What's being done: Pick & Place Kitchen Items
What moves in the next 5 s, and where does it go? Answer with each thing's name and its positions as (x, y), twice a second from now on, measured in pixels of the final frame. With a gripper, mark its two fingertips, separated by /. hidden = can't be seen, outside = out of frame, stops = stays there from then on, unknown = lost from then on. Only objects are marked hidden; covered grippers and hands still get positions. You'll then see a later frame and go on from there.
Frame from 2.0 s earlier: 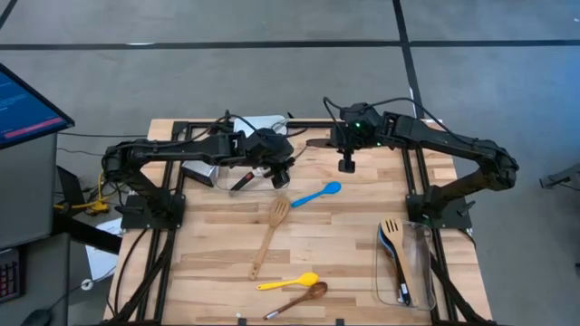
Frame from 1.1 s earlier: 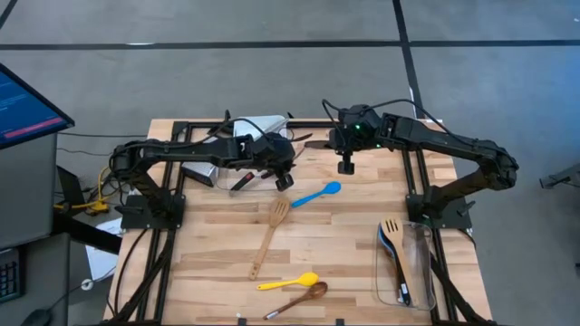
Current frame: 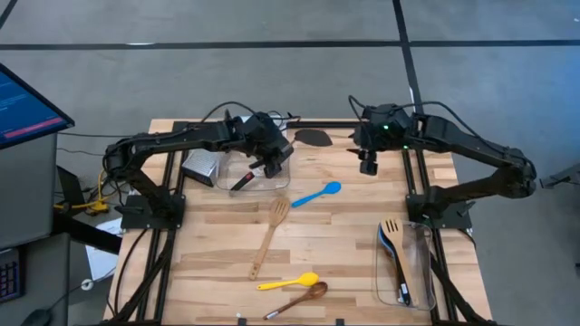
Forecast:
black spatula with rounded head: (291, 149) (274, 149) (251, 156) (249, 159) (252, 159) stops
robot's left gripper: (283, 156)/(284, 158) (269, 160)/(269, 162) (251, 168)/(252, 170) (256, 172)/(257, 173) (252, 161)/(256, 167) (246, 143)/(253, 152) (249, 151)/(251, 158) (261, 178)/(261, 182) (272, 192)/(272, 194) (280, 193)/(280, 193) (280, 190)/(280, 190)
robot's right gripper: (347, 149)/(348, 138) (352, 150)/(354, 139) (343, 151)/(345, 141) (340, 153)/(342, 144) (341, 154)/(342, 144) (341, 154)/(342, 144) (341, 153)/(342, 144) (337, 153)/(339, 143) (336, 157)/(338, 147) (338, 169)/(338, 168) (337, 166)/(337, 166)

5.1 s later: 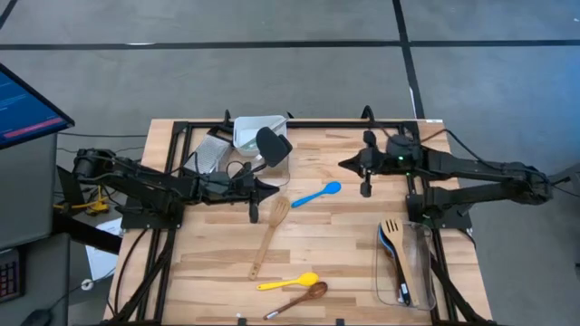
robot's left gripper: (280, 189)/(280, 190) (279, 187)/(279, 187) (279, 184)/(279, 184) (296, 178)/(296, 178) (306, 176)/(306, 176) (308, 180)/(308, 180) (321, 174)/(321, 174) (313, 184)/(313, 184) (309, 190)/(309, 190) (314, 193)/(315, 193) (313, 191)/(315, 197)
robot's right gripper: (338, 164)/(338, 164) (350, 165)/(350, 165) (350, 174)/(350, 174) stops

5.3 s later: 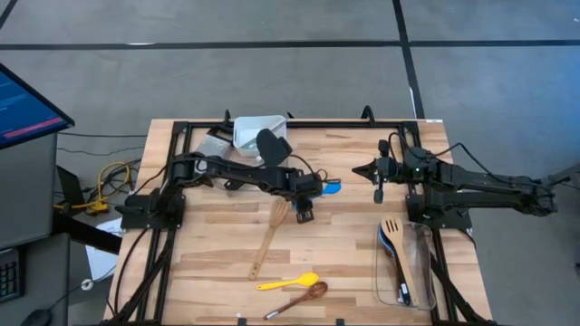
clear plastic container: (253, 170) (250, 174) (249, 175) (249, 176) (248, 177) (247, 178) (246, 181) stops
black turner with red-marked handle: (261, 165) (259, 168) (259, 168) (259, 169) (258, 170) (257, 172) (255, 174) stops

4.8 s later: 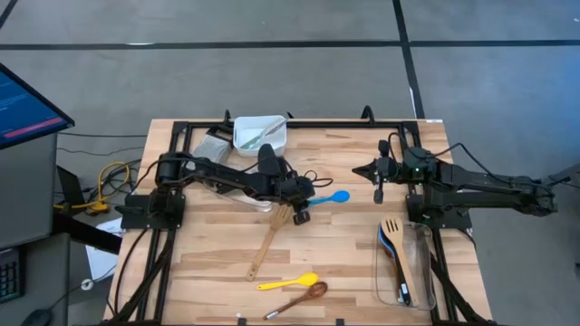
black spatula with rounded head: (252, 171) (252, 171) (252, 171) (252, 171) (254, 164) (256, 158) stops
clear plastic container: (245, 184) (245, 185) (245, 185) (245, 185) (250, 176) (255, 167) stops
black turner with red-marked handle: (254, 177) (254, 177) (254, 177) (254, 177) (258, 169) (263, 161) stops
robot's left gripper: (308, 198)/(309, 201) (310, 198)/(310, 199) (314, 198)/(314, 198) (269, 218)/(269, 218) (256, 207)/(257, 207) (267, 188)/(267, 188) (277, 200)/(277, 200) (290, 202)/(290, 202) (300, 207)/(300, 207) stops

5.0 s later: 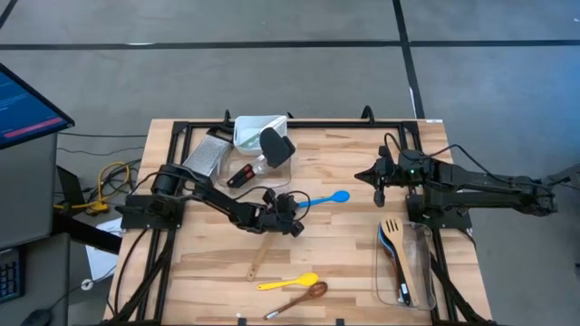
small blue spoon: (324, 199) (325, 202) (326, 204) (326, 203) (326, 202) (326, 202) (327, 199) (331, 188) (340, 175) (355, 165) (362, 168)
robot's left gripper: (298, 203)/(298, 204) (298, 202)/(298, 202) (298, 203)/(298, 203) (298, 203)/(298, 203) (298, 203)/(298, 203) (298, 203)/(298, 203) (297, 204)/(297, 204) (305, 202)/(305, 202) (296, 189)/(296, 189) (279, 181)/(279, 181) (267, 173)/(267, 173)
robot's right gripper: (354, 176)/(354, 176) (354, 176)/(354, 176) (349, 192)/(349, 192) (338, 206)/(337, 197) (330, 207)/(329, 194) (329, 205)/(328, 200) (329, 201)/(328, 200) (332, 197)/(331, 195) (342, 177)/(343, 176) (357, 170)/(357, 168) (366, 177)/(367, 175)

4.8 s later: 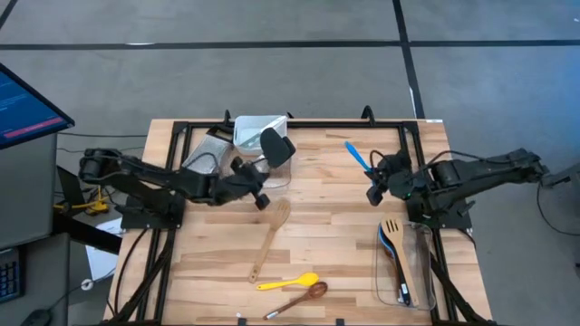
small blue spoon: (362, 163) (364, 177) (367, 195) (370, 215) (376, 235) (394, 260) (399, 277) (398, 279) stops
robot's left gripper: (270, 175)/(270, 175) (259, 173)/(259, 173) stops
robot's right gripper: (365, 171)/(366, 170) (363, 184)/(365, 183) (370, 196)/(371, 195) (370, 220)/(371, 219) (374, 240)/(376, 239) (396, 264)/(398, 263) (403, 282)/(405, 281) (402, 276)/(403, 275) (397, 280)/(407, 274) (400, 273)/(406, 269) (352, 244)/(353, 243)

